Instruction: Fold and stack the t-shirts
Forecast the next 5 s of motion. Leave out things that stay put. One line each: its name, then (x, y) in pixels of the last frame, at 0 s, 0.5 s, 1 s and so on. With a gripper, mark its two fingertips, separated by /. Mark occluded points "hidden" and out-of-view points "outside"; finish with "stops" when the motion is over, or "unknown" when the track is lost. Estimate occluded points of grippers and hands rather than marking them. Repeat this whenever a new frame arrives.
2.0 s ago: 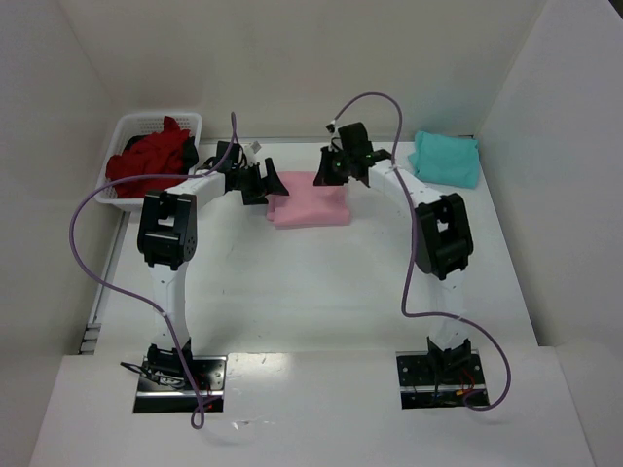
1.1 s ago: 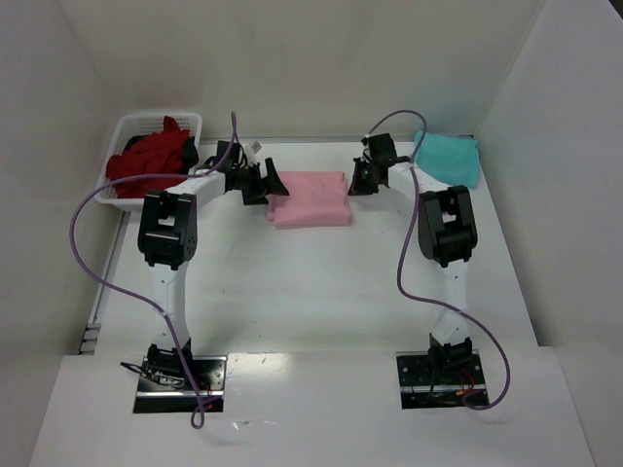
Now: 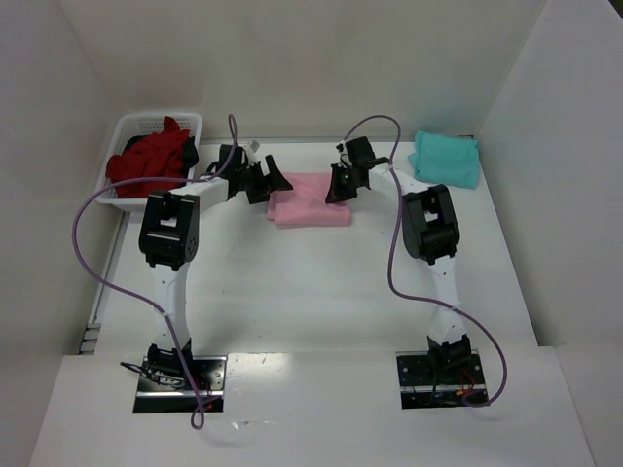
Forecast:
folded pink t-shirt: (310, 199) (311, 199) (312, 199) (313, 201) (309, 204) (312, 203) (313, 206) (304, 207) stops
robot's left gripper: (274, 199)/(292, 189) (288, 199)/(307, 189) (292, 198)/(308, 188) (300, 204)/(300, 203) (294, 206)/(295, 206) (299, 199)/(300, 198) (297, 207)/(297, 206) (282, 210)/(294, 202) (265, 208)/(287, 197) (255, 215)/(278, 206) (260, 212)/(282, 203)
robot's right gripper: (326, 202)/(326, 202) (326, 201)/(326, 201) (326, 201)/(326, 201) (326, 201)/(326, 201) (332, 179)/(349, 182) (357, 154)/(384, 160) (351, 201)/(372, 209) (342, 206)/(360, 215) (331, 205)/(349, 213) (325, 201)/(341, 210) (318, 203)/(333, 210)

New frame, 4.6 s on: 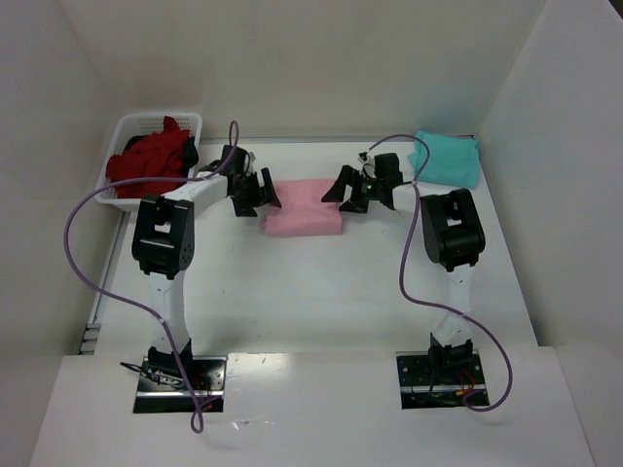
folded pink t-shirt: (303, 207) (299, 208) (294, 209) (291, 209) (291, 209) (291, 210) (290, 210) (291, 210) (293, 210) (294, 210) (316, 198)
robot's left gripper: (257, 215)/(279, 206) (261, 212)/(282, 202) (261, 211)/(282, 203) (260, 211)/(282, 203) (249, 191)/(272, 183) (273, 192)/(294, 186) (275, 208)/(295, 201) (281, 209)/(300, 200) stops
robot's right gripper: (323, 201)/(339, 209) (318, 203)/(332, 210) (311, 207)/(325, 214) (312, 206)/(325, 214) (319, 208)/(333, 218) (319, 208)/(332, 218) (318, 206)/(332, 218) (315, 205)/(329, 218) (312, 204)/(326, 217) (319, 215)/(321, 217) (324, 214)/(324, 214)

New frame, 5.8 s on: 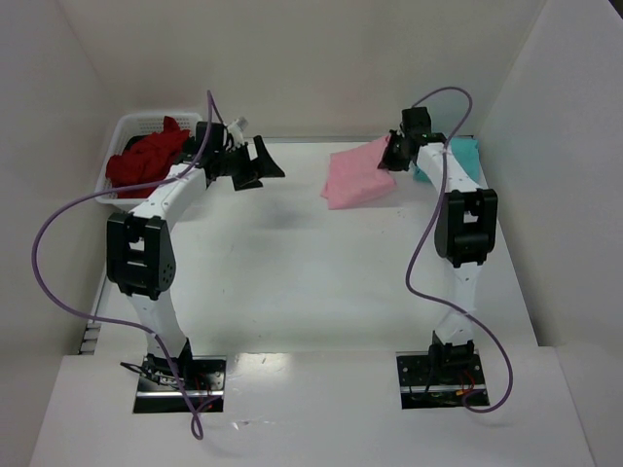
folded pink t-shirt: (360, 175) (400, 165) (422, 153) (448, 153) (442, 160) (444, 160) stops
robot's left gripper: (264, 184)/(284, 175) (256, 192)/(276, 182) (255, 202)/(276, 192) (255, 204)/(276, 193) (254, 209)/(275, 198) (256, 213)/(277, 201) (262, 214)/(284, 203) stops
robot's right gripper: (381, 168)/(381, 168) (429, 159)/(429, 159) (442, 144)/(442, 144) (470, 146)/(470, 146) (464, 161)/(464, 161) (472, 165)/(479, 168) (456, 148)/(483, 157) (446, 135)/(449, 136) (467, 169)/(472, 171) (473, 182)/(478, 184) (483, 186)/(489, 188)

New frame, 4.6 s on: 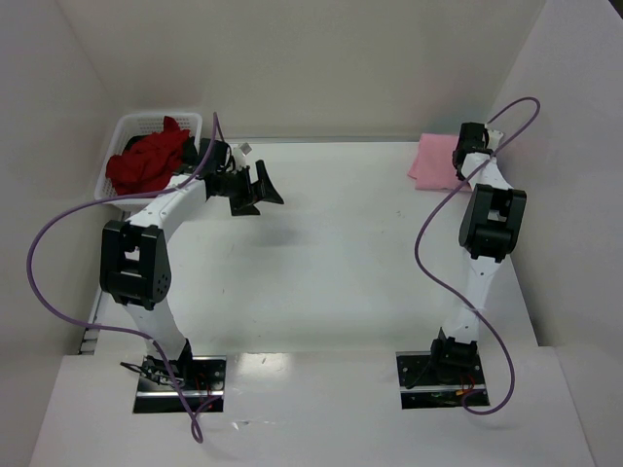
robot's left gripper: (261, 212)/(282, 202) (260, 212)/(282, 202) (260, 211)/(282, 201) (260, 209)/(282, 200) (261, 207)/(282, 197) (262, 206)/(283, 196) (263, 206)/(284, 196) (269, 209)/(290, 199) (272, 206)/(293, 196) (272, 211)/(293, 200) (272, 213)/(293, 202)
robot's right gripper: (475, 183)/(479, 185) (483, 186)/(490, 188) (483, 149)/(483, 149) (468, 154)/(468, 154) (478, 148)/(478, 148) (481, 149)/(481, 149) (480, 160)/(480, 160) (485, 146)/(486, 146) (478, 157)/(480, 157) (480, 145)/(483, 146) (477, 143)/(479, 144)

